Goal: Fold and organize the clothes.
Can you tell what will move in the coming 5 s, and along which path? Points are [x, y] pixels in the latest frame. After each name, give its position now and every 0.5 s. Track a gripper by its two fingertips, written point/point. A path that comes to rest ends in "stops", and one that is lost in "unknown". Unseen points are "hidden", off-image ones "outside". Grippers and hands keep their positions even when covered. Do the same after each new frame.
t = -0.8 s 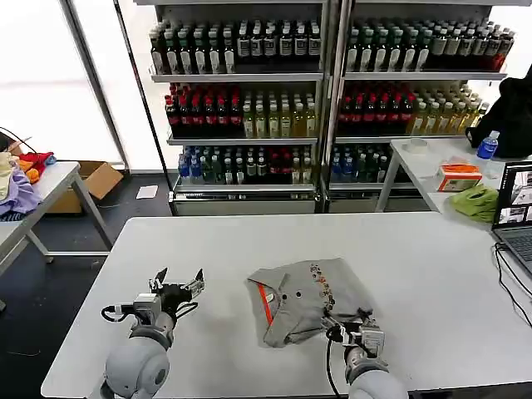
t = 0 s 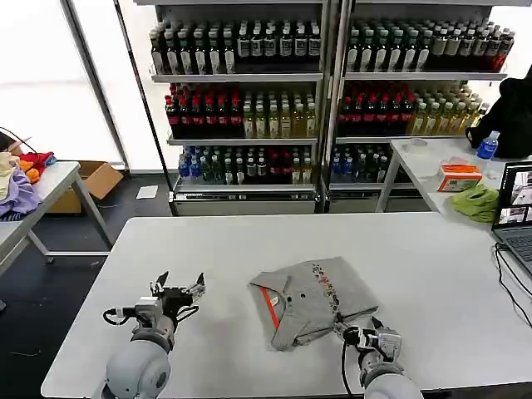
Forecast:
folded gray polo shirt: [313, 301] [313, 301] [313, 301] [313, 301] [313, 301] [313, 301] [313, 301] [313, 302] [316, 303] [322, 305] [323, 305]
robot's left gripper: [171, 271]/[201, 271] [176, 272]/[205, 272] [196, 279]/[225, 280] [205, 279]/[234, 280] [191, 276]/[221, 277] [189, 286]/[218, 287] [187, 288]/[217, 290] stops
robot's right gripper: [343, 312]/[372, 314] [345, 304]/[375, 307] [380, 279]/[411, 285] [393, 275]/[424, 282] [364, 279]/[390, 287] [345, 262]/[368, 270] [338, 254]/[354, 260] [342, 261]/[342, 261] [346, 265]/[346, 265] [349, 273]/[363, 278] [357, 263]/[383, 269]

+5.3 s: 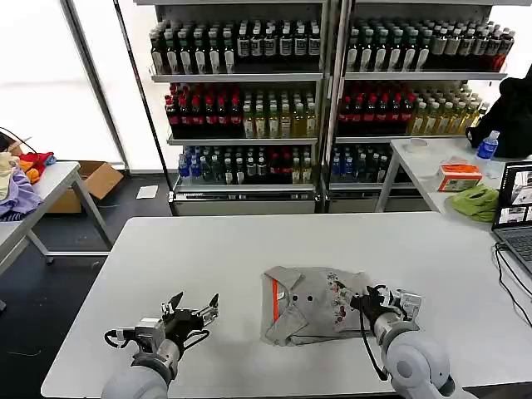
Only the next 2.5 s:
robot's left gripper: [186, 290]/[216, 291] [186, 291]/[215, 292] [177, 276]/[207, 277] [157, 259]/[189, 258] [151, 254]/[184, 254] [150, 253]/[183, 253]
robot's right gripper: [344, 275]/[371, 279] [339, 290]/[365, 294] [350, 270]/[378, 275] [414, 246]/[449, 250] [435, 245]/[473, 251] [439, 247]/[477, 252]

